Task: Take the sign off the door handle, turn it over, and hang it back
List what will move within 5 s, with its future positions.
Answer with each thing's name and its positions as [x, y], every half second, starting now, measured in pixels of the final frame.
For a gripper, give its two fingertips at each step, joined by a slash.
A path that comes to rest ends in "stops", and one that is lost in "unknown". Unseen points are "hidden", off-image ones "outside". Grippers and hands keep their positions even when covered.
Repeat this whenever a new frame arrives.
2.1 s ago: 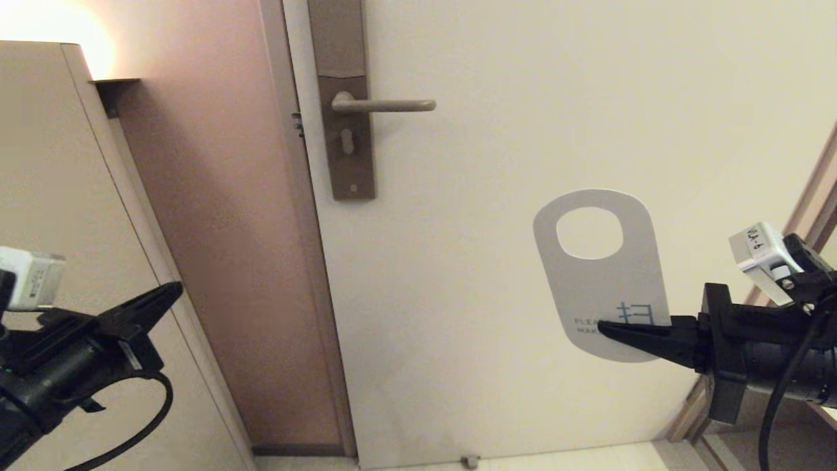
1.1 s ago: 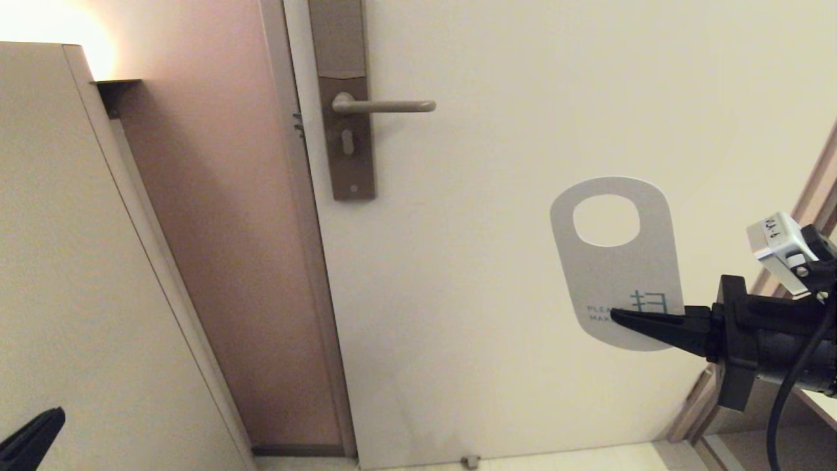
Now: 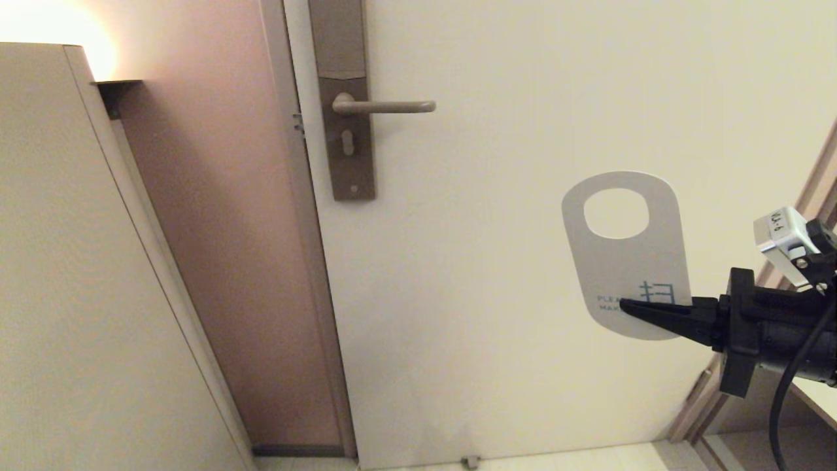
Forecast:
blue and white door hanger sign: [626, 255] [629, 247] [629, 243] [625, 242] [624, 243] [623, 244] [623, 245] [628, 237] [633, 213] [618, 184] [556, 160]
robot's right gripper: [623, 300]/[623, 298] [625, 292]/[625, 290] [625, 288]/[625, 286] [622, 286]/[623, 285] [624, 285]/[625, 284] [622, 286]/[623, 284] [620, 287]/[621, 285] [624, 275]/[625, 274] [626, 259]/[626, 257] [615, 230]/[616, 229] [557, 211]/[558, 210]

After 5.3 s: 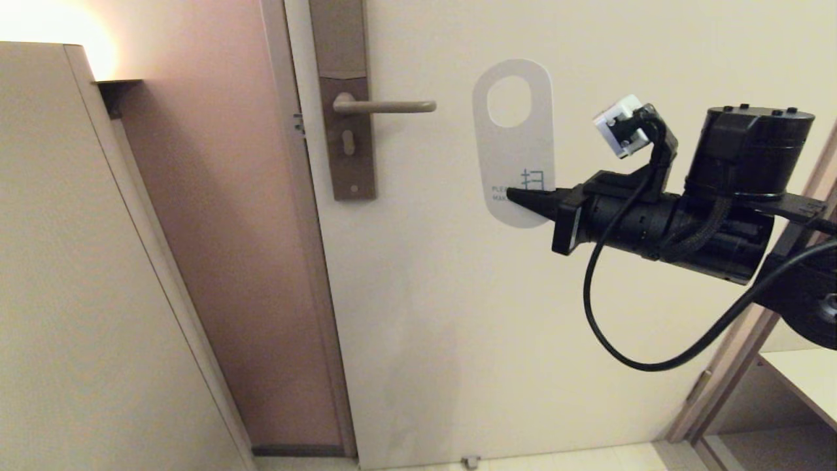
blue and white door hanger sign: [514, 144] [497, 135] [480, 125] [464, 122] [450, 138] [429, 143] [411, 147] [395, 153] [371, 154] stops
robot's right gripper: [511, 189]/[512, 188] [494, 172]/[495, 171] [469, 156]/[471, 156] [459, 154]/[460, 154] [446, 170]/[447, 170] [426, 176]/[427, 175] [403, 177]/[405, 177] [381, 189]/[382, 189] [360, 194]/[361, 194] [348, 204]/[353, 203] [330, 217]/[375, 210]

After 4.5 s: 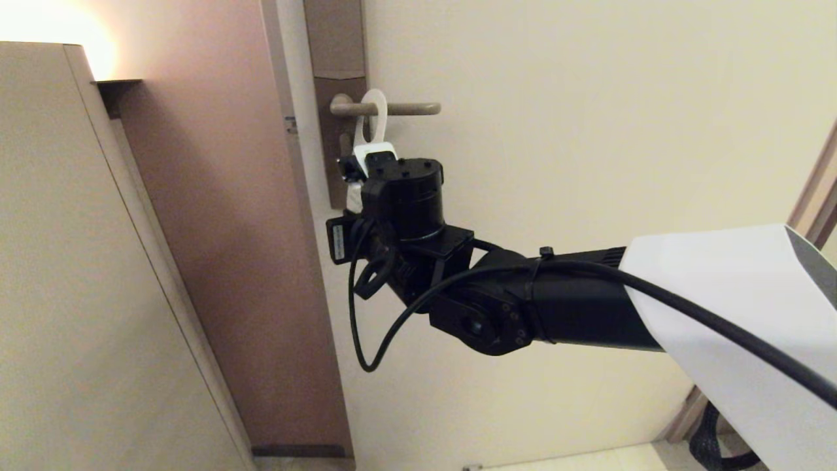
blue and white door hanger sign: [365, 157] [366, 153] [366, 150] [366, 149] [366, 149] [366, 149] [364, 150] [355, 152] [347, 154] stops
robot's right gripper: [346, 206]/[355, 204] [330, 219]/[376, 211] [345, 236]/[406, 223] [376, 204]/[444, 199] [372, 194]/[443, 191] [397, 189]/[422, 188] [382, 171]/[383, 171] [350, 169]/[352, 169] [343, 160]/[345, 160] [330, 163]/[331, 163] [334, 180]/[335, 180]

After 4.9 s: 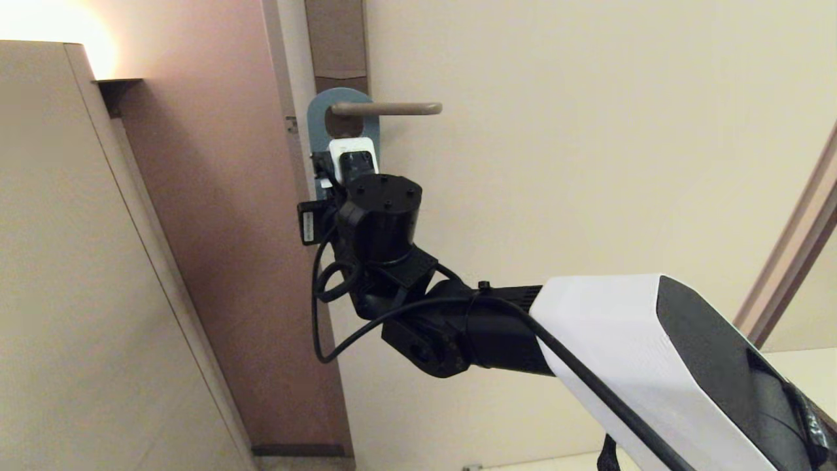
robot's right gripper: [330, 176]/[332, 176] [347, 182]/[348, 182] [347, 171]/[348, 171] [362, 188]/[364, 187] [398, 187]/[399, 186] [479, 177]/[480, 177] [630, 172]/[632, 172] [758, 191]/[760, 191] outside outside outside

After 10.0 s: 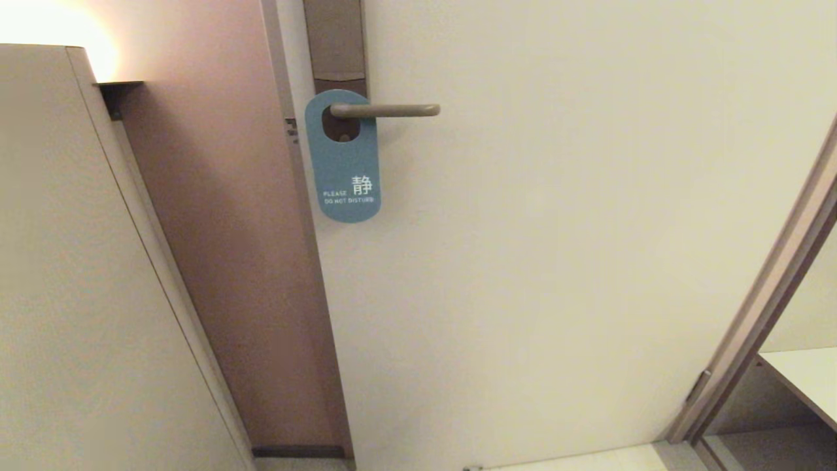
robot's left gripper: outside outside [30, 260]/[32, 261] [155, 173]/[156, 173] [222, 181]/[223, 181] [259, 193]/[260, 193] [261, 194]/[276, 196] [268, 192]/[291, 197] [283, 186]/[305, 193] [310, 179]/[332, 188] [323, 177]/[345, 187]

